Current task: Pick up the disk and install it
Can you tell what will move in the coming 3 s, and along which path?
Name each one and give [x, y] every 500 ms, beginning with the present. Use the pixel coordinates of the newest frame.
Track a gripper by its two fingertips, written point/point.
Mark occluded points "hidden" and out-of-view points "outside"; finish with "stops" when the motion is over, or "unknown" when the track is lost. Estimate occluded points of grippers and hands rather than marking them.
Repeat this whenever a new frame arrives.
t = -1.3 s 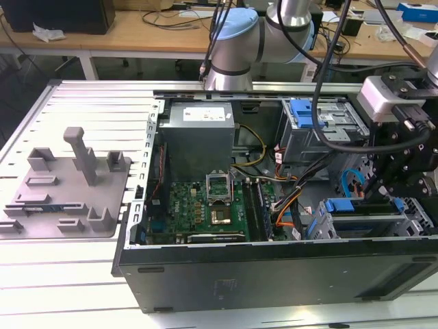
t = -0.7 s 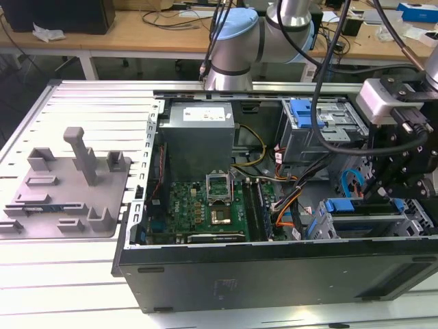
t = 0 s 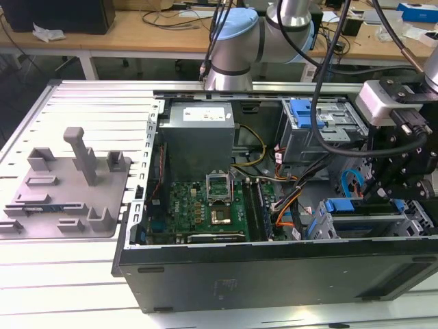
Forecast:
gripper: [372, 191]/[374, 194] [371, 192]/[374, 195] [371, 193]/[373, 197] [370, 193]/[373, 197] [370, 187]/[376, 198] [375, 177]/[382, 188] [382, 173]/[383, 174]

